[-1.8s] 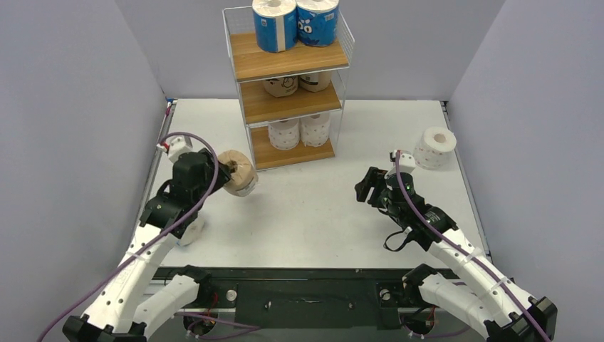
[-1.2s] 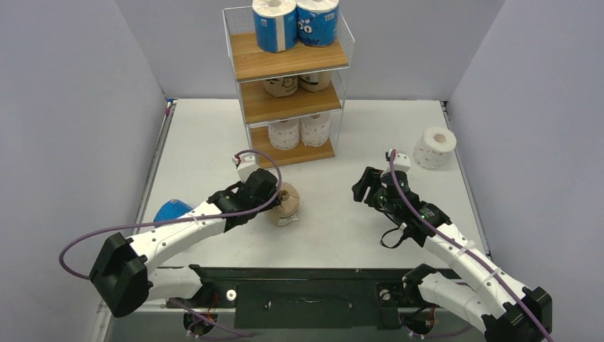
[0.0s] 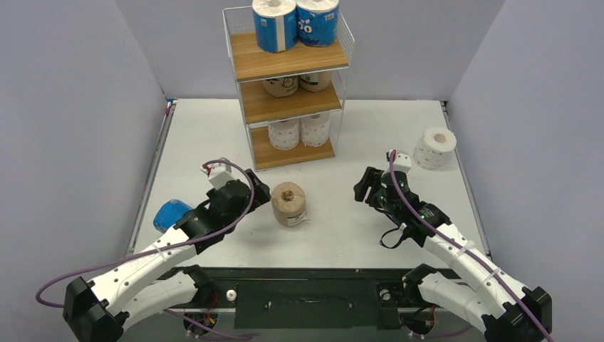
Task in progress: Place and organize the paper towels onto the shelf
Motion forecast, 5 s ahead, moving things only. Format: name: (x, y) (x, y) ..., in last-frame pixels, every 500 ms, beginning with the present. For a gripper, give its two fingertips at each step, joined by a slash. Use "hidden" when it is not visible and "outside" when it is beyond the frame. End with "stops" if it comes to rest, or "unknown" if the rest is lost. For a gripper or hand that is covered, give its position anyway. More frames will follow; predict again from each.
brown-wrapped paper roll: (290, 204) (290, 204) (290, 204) (290, 204) (290, 204) (292, 202) (280, 147) (279, 131) (279, 117) (278, 108) (277, 103)
robot's left gripper: (245, 199)/(268, 188) (264, 205)/(281, 190) (270, 206)/(284, 196) (274, 208)/(284, 201) (273, 209)/(285, 201) (275, 204)/(281, 201) (265, 155)/(270, 151) (261, 123)/(266, 119) (260, 119)/(264, 114) (259, 117)/(263, 112) (257, 110)/(261, 105)
robot's right gripper: (355, 187)/(370, 190) (355, 188)/(370, 192) (355, 188)/(370, 192) (355, 188)/(370, 192) (353, 188)/(369, 192) (349, 185)/(364, 188) (331, 165)/(346, 166) (317, 151)/(333, 152) (308, 135)/(325, 135) (296, 137)/(316, 133) (281, 133)/(302, 126)

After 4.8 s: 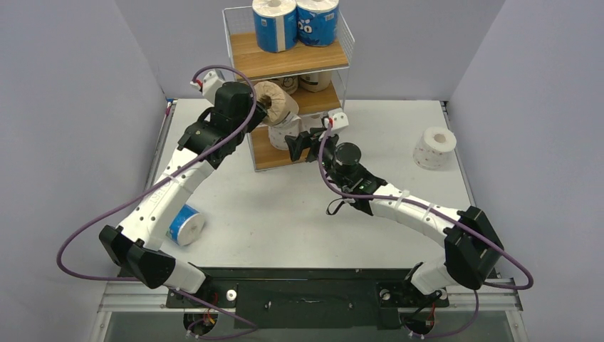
brown-wrapped paper roll: (277, 104) (275, 102) (271, 102) (268, 100) (266, 99) stops
robot's left gripper: (258, 111)/(262, 106) (255, 108)/(260, 104) (251, 110)/(259, 103) (249, 110)/(262, 97) (241, 111)/(259, 93) (225, 126)/(244, 108) (207, 152)/(228, 137) (203, 177)/(226, 164) (217, 192)/(240, 182) (227, 191)/(247, 184) (227, 191)/(248, 184)
robot's right gripper: (286, 136)/(306, 130) (278, 130)/(298, 123) (269, 122)/(289, 115) (263, 118)/(283, 111) (263, 109)/(283, 104) (261, 111)/(279, 106) (259, 111)/(277, 106) (271, 107)/(289, 102) (288, 106)/(292, 106) (282, 108)/(282, 108) (277, 110)/(277, 110)

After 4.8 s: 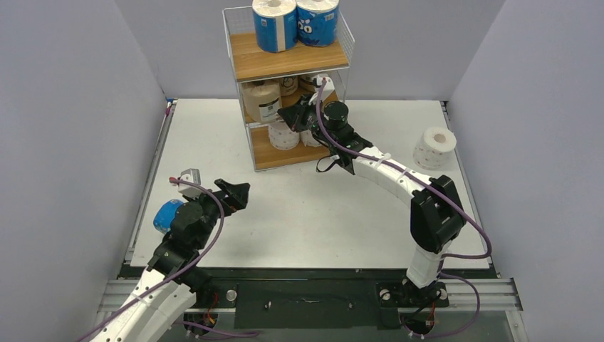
robot's left gripper: (227, 191)/(248, 184) (225, 191)/(247, 184) (225, 192)/(246, 185) (225, 192)/(246, 185) (225, 192)/(246, 185) (225, 193)/(245, 186) (225, 193)/(245, 186) (225, 194)/(245, 186) (225, 194)/(245, 186) (222, 193)/(242, 185) (217, 199)/(237, 188)
robot's right gripper: (278, 110)/(278, 110) (272, 107)/(272, 107) (268, 107)/(268, 107) (272, 113)/(272, 113) (267, 108)/(267, 108) (260, 105)/(260, 105) (259, 103)/(259, 103) (258, 102)/(258, 102) (266, 110)/(266, 110) (290, 119)/(300, 118) (330, 169)/(341, 169)

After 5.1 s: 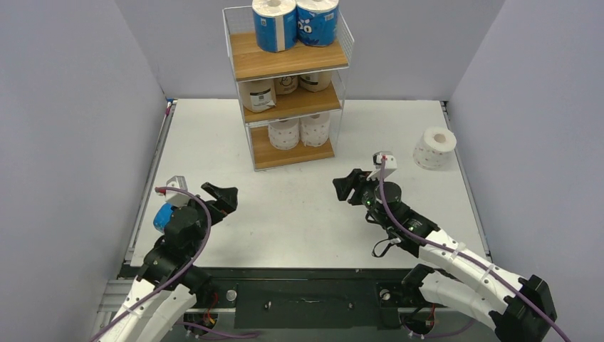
blue-wrapped paper roll: (177, 220) (177, 220) (182, 222) (185, 224) (201, 215) (228, 206) (256, 207) (284, 209) (299, 210) (303, 211) (306, 212)
robot's left gripper: (216, 201)/(236, 189) (183, 213)/(202, 191) (160, 219)/(177, 191) (164, 228)/(175, 201) (183, 228)/(196, 202) (226, 215)/(243, 195) (258, 214)/(279, 202) (279, 215)/(300, 210) (274, 207)/(297, 204) (267, 194)/(288, 189) (277, 192)/(296, 186)
robot's right gripper: (334, 179)/(346, 180) (330, 185)/(341, 186) (327, 188)/(337, 188) (327, 187)/(337, 186) (327, 187)/(337, 186) (324, 189)/(335, 189) (325, 191)/(336, 191) (328, 191)/(339, 191) (334, 187)/(345, 186) (332, 198)/(337, 197) (318, 224)/(318, 224)

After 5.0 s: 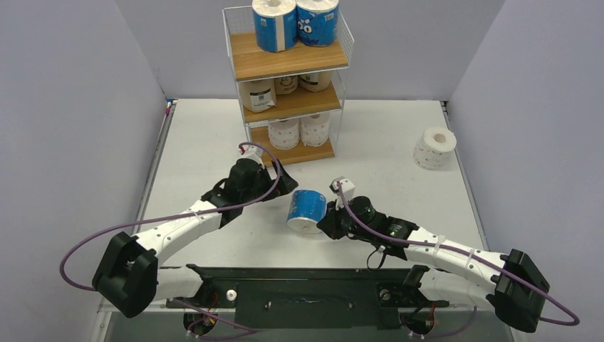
robot's left gripper: (277, 190)/(297, 184) (293, 176)/(300, 174) (306, 185)/(310, 184) (294, 197)/(297, 196) (276, 205)/(285, 203) (266, 211)/(284, 205) (283, 212)/(297, 210) (280, 217)/(292, 214) (283, 223)/(295, 219) (288, 217)/(298, 214) (292, 217)/(301, 216)
robot's right gripper: (316, 226)/(317, 226) (311, 236)/(311, 236) (322, 225)/(322, 225) (325, 222)/(325, 222) (319, 212)/(319, 212) (320, 216)/(320, 216) (317, 202)/(317, 202) (325, 200)/(325, 200) (322, 202)/(322, 202) stops

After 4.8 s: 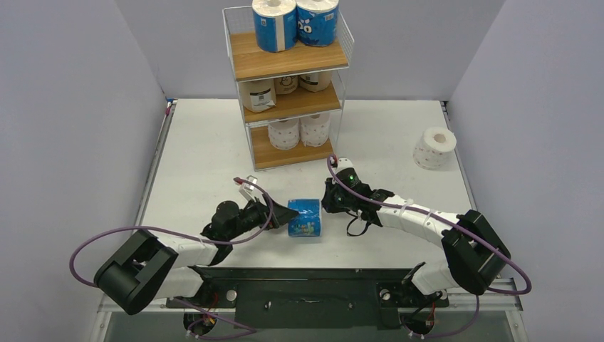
blue-wrapped paper roll: (304, 217) (308, 218) (307, 215) (304, 211) (296, 204) (292, 201) (294, 205) (297, 208) stops
robot's left gripper: (289, 215)/(298, 214) (297, 221)/(303, 220) (300, 220)/(302, 220) (296, 206)/(300, 208) (280, 194)/(289, 195) (292, 203)/(301, 207) (301, 208)/(310, 212) (301, 203)/(317, 212) (301, 198)/(320, 208) (294, 196)/(314, 206) (270, 197)/(292, 198)
robot's right gripper: (320, 204)/(320, 204) (319, 203)/(319, 203) (321, 204)/(321, 204) (329, 195)/(329, 195) (347, 187)/(356, 187) (354, 187)/(373, 190) stops

